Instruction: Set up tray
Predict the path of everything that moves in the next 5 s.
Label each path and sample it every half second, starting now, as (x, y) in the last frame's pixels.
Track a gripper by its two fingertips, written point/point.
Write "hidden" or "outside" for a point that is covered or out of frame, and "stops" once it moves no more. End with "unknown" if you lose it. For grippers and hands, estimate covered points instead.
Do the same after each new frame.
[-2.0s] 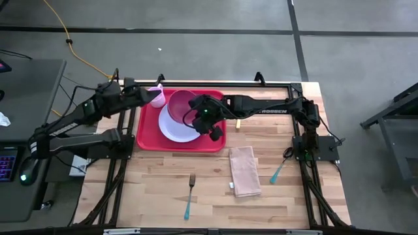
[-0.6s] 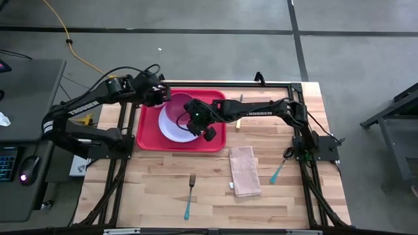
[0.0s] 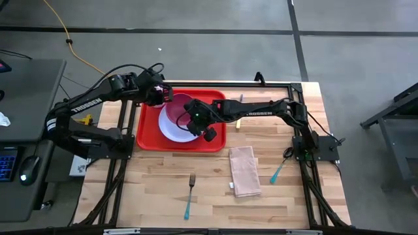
pink bowl: (182, 109) (181, 109) (180, 110) (180, 111) (180, 110) (179, 110) (179, 111) (177, 110) (176, 109) (175, 107) (174, 103)
robot's left gripper: (164, 101)/(165, 100) (164, 101)/(168, 100) (163, 103)/(172, 102) (166, 106)/(174, 106) (164, 107)/(171, 106) (162, 107)/(168, 107) (164, 110)/(170, 109) (164, 110)/(164, 110) (162, 109)/(162, 109) (162, 107)/(162, 107) (160, 105)/(160, 105)
robot's right gripper: (190, 124)/(190, 124) (189, 124)/(189, 124) (189, 124)/(189, 124) (189, 124)/(189, 124) (189, 124)/(189, 124) (189, 125)/(189, 125) (188, 125)/(188, 125) (187, 124)/(187, 124) (186, 123)/(186, 123) (191, 122)/(188, 116) (197, 116)/(193, 109)

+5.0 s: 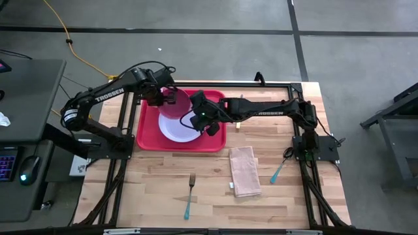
pink bowl: (174, 103) (178, 107) (182, 112) (182, 114) (182, 117) (182, 116) (183, 115) (183, 115) stops
robot's left gripper: (160, 105)/(160, 105) (165, 107)/(165, 107) (168, 112)/(168, 112) (170, 114)/(170, 114) (170, 118)/(170, 118) (170, 117)/(170, 117) (171, 116)/(171, 116) (171, 117)/(171, 117) (168, 120)/(169, 120) stops
robot's right gripper: (197, 116)/(193, 109) (211, 115)/(209, 107) (219, 111)/(217, 104) (224, 99)/(223, 91) (227, 93)/(227, 85) (231, 89)/(232, 82) (247, 89)/(249, 82) (249, 95)/(251, 88) stops

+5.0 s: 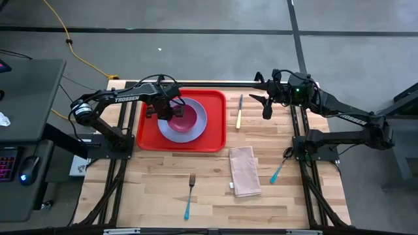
robot's left gripper: (169, 120)/(170, 120) (168, 120)/(170, 120) (167, 120)/(171, 120) (167, 117)/(171, 117) (161, 113)/(165, 113) (165, 122)/(169, 121) (170, 132)/(173, 133) (170, 138)/(173, 139) (166, 141)/(169, 143) (163, 139)/(165, 141) (163, 142)/(165, 143)
robot's right gripper: (249, 95)/(251, 88) (249, 95)/(251, 88) (249, 95)/(251, 88) (249, 94)/(251, 87) (249, 94)/(251, 87) (250, 91)/(253, 84) (252, 94)/(255, 88) (264, 99)/(266, 94) (270, 110)/(271, 105) (268, 116)/(269, 113) (260, 128)/(260, 126)

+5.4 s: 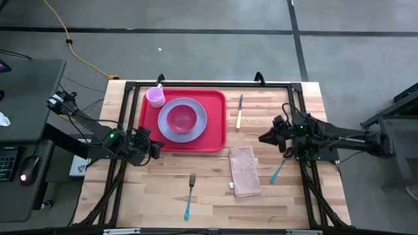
pale pink folded napkin: (245, 172) (245, 172) (245, 172) (244, 172) (239, 174) (238, 174) (236, 175) (237, 175) (241, 167) (243, 157) (245, 155)
robot's right gripper: (259, 141)/(259, 139) (259, 155)/(260, 154) (256, 164)/(258, 162) (252, 167)/(255, 166) (243, 169)/(247, 166) (245, 166)/(246, 165) (243, 166)/(244, 166) (244, 165)/(244, 165) (250, 156)/(250, 156) (242, 143)/(242, 143) (243, 145)/(243, 145)

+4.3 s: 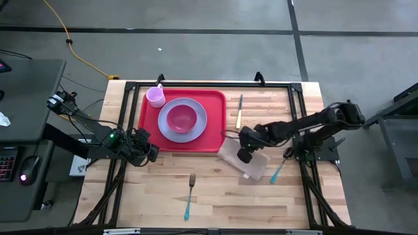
pale pink folded napkin: (243, 158) (244, 156) (244, 151) (242, 143) stops
robot's right gripper: (243, 147)/(243, 147) (241, 143)/(241, 143) (242, 143)/(242, 143) (238, 136)/(238, 136) (236, 137)/(236, 137) (234, 136)/(234, 136) (234, 140)/(234, 137) (233, 141)/(231, 134) stops

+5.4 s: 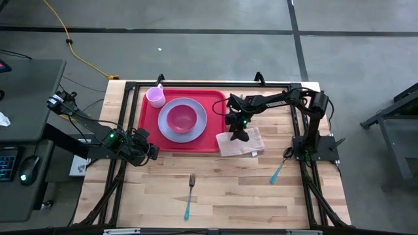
pale pink folded napkin: (240, 142) (240, 141) (240, 140) (236, 141) (228, 131) (226, 117) (226, 111) (226, 109) (227, 103) (220, 107) (214, 102)
robot's right gripper: (230, 141)/(228, 135) (229, 138)/(229, 136) (229, 137)/(229, 137) (227, 135)/(227, 135) (219, 123)/(219, 123) (220, 106)/(220, 106) (221, 99)/(221, 99) (221, 100)/(221, 100) (223, 90)/(223, 90) (214, 98)/(214, 98) (209, 86)/(209, 86)

